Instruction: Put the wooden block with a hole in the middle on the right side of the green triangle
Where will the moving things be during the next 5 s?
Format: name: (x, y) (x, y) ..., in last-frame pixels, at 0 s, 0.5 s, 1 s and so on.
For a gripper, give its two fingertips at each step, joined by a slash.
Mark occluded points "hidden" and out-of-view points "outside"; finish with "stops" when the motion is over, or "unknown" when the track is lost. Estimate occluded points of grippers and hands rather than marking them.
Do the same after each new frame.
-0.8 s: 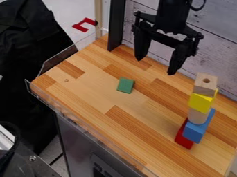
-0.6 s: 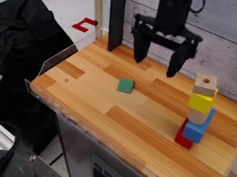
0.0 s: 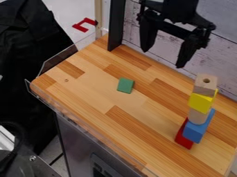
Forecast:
wooden block with a hole: (205, 85) (205, 85) (205, 85) (204, 85) (208, 78) (186, 55) (158, 78) (143, 95) (142, 98) (145, 96) (146, 96)
black robot gripper: (145, 52)/(179, 68) (176, 54)/(214, 72) (184, 70)/(220, 87) (190, 81)/(218, 94) (195, 76)/(220, 88) (174, 54)/(198, 63) (149, 76)/(167, 85) (135, 93)/(150, 102) (134, 95)/(150, 105) (132, 95)/(157, 104) (135, 81)/(164, 91)

